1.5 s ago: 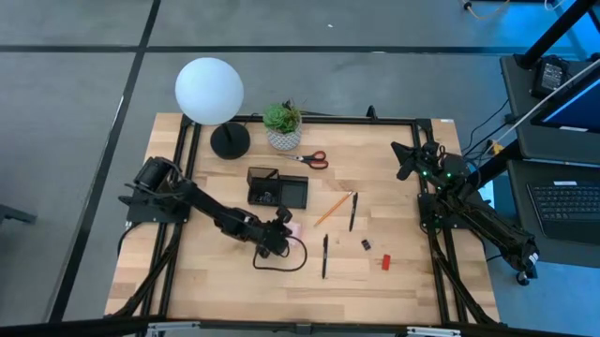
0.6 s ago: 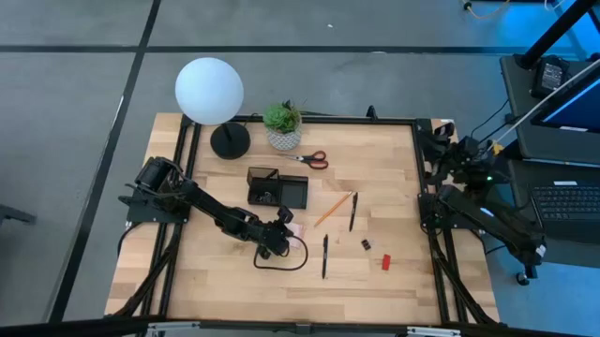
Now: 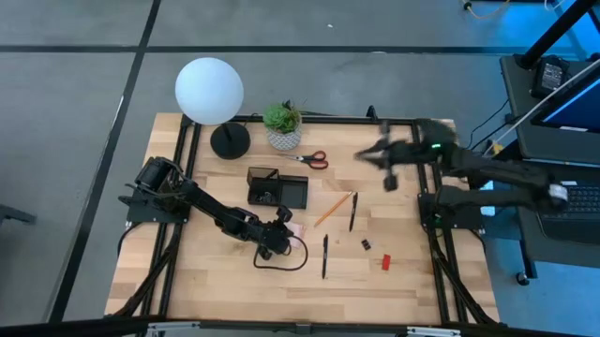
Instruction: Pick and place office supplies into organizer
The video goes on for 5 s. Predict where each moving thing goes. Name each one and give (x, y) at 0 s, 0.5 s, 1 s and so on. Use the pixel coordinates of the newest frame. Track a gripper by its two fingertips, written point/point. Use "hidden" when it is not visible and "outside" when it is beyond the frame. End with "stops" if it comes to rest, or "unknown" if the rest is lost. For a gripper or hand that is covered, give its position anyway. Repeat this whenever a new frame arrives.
robot's right gripper: (355, 159)/(354, 156) (324, 203)/(324, 200) (315, 232)/(314, 230) (314, 236)/(311, 229) (314, 232)/(311, 224) (306, 237)/(301, 232) (304, 240)/(299, 236) stops

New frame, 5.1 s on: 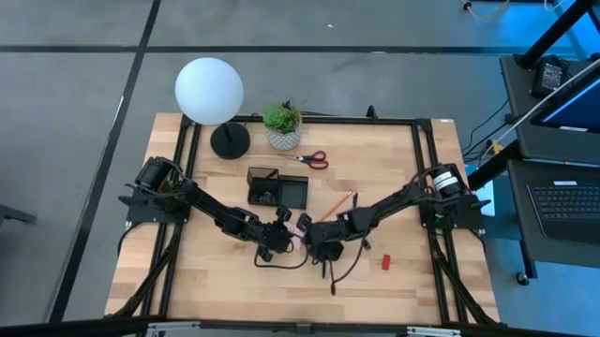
robot's left gripper: (292, 235)/(292, 235) (292, 235)/(292, 235) (292, 230)/(292, 230) (276, 222)/(274, 225) (281, 225)/(277, 229) (285, 228)/(282, 232) (291, 234)/(288, 239) (288, 234)/(285, 240) (291, 226)/(288, 234) (292, 223)/(289, 229) (291, 227)/(290, 229)

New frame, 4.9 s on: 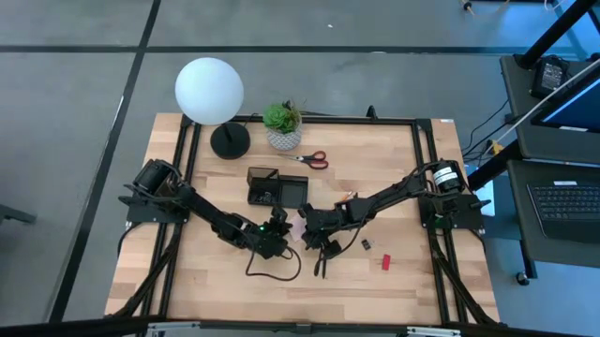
pink sticky note pad: (297, 227) (298, 229) (300, 232) (298, 219) (295, 202) (293, 189) (293, 189) (292, 188) (292, 189) (293, 191) (295, 193)
robot's left gripper: (291, 226)/(290, 229) (291, 230)/(291, 230) (291, 230)/(291, 231) (291, 219)/(291, 220) (286, 195)/(286, 195) (287, 193)/(287, 193) (289, 194)/(289, 195) (286, 193)/(286, 193) (285, 189)/(285, 190) (286, 191)/(286, 194) (286, 191)/(287, 197)
robot's right gripper: (305, 238)/(304, 238) (304, 241)/(302, 239) (314, 242)/(310, 232) (328, 221)/(327, 210) (333, 218)/(333, 207) stops

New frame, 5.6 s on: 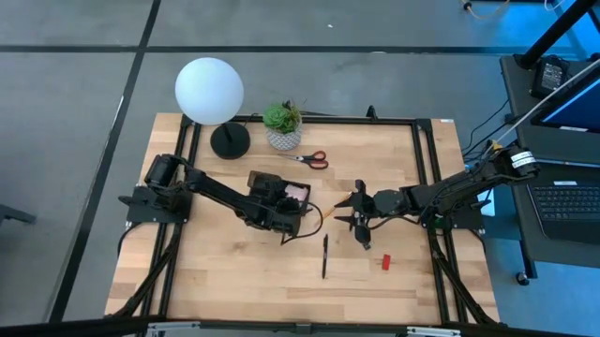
robot's left gripper: (286, 194)/(287, 200) (288, 199)/(288, 204) (276, 200)/(277, 206) (254, 196)/(256, 201) (238, 192)/(241, 197) (245, 199)/(248, 203) (252, 209)/(254, 214) (255, 223)/(256, 228) stops
robot's right gripper: (334, 218)/(334, 207) (334, 218)/(334, 207) (334, 218)/(334, 207) (333, 218)/(333, 207) (332, 217)/(332, 206) (332, 217)/(332, 206) (334, 218)/(333, 207) (335, 215)/(335, 204) (338, 230)/(334, 219) (331, 243)/(324, 234) (330, 246)/(321, 241)

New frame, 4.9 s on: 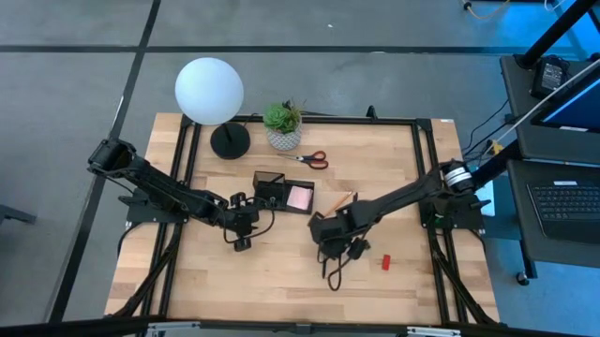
black pen: (324, 256) (324, 256) (324, 256) (316, 253) (310, 251) (310, 250) (309, 241) (307, 225) (304, 209) (291, 182) (282, 174)
robot's right gripper: (331, 246)/(322, 240) (331, 245)/(322, 240) (330, 244)/(325, 241) (324, 244)/(321, 242) (321, 245)/(318, 242) (320, 244)/(318, 241) (319, 240)/(317, 238) (312, 230)/(311, 228) (308, 204)/(307, 202) (294, 169)/(293, 168) (294, 164)/(293, 163)

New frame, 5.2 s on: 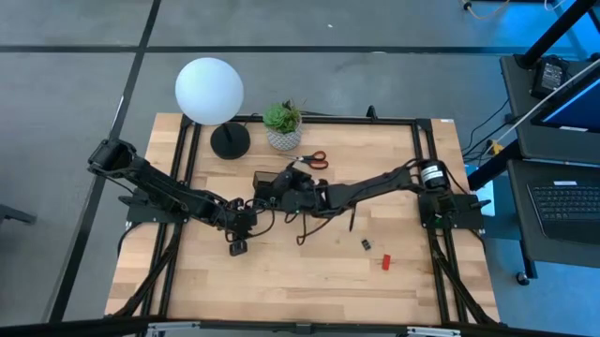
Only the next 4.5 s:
robot's left gripper: (251, 230)/(252, 236) (251, 230)/(252, 235) (251, 230)/(252, 235) (251, 230)/(252, 235) (251, 230)/(252, 235) (257, 218)/(258, 223) stops
robot's right gripper: (290, 167)/(288, 166) (287, 173)/(286, 173) (284, 176)/(283, 175) (287, 176)/(282, 174) (308, 193)/(305, 188) (338, 207)/(336, 199) (352, 203)/(351, 196) (351, 202)/(352, 195) (354, 201)/(351, 195) (357, 197)/(352, 192)

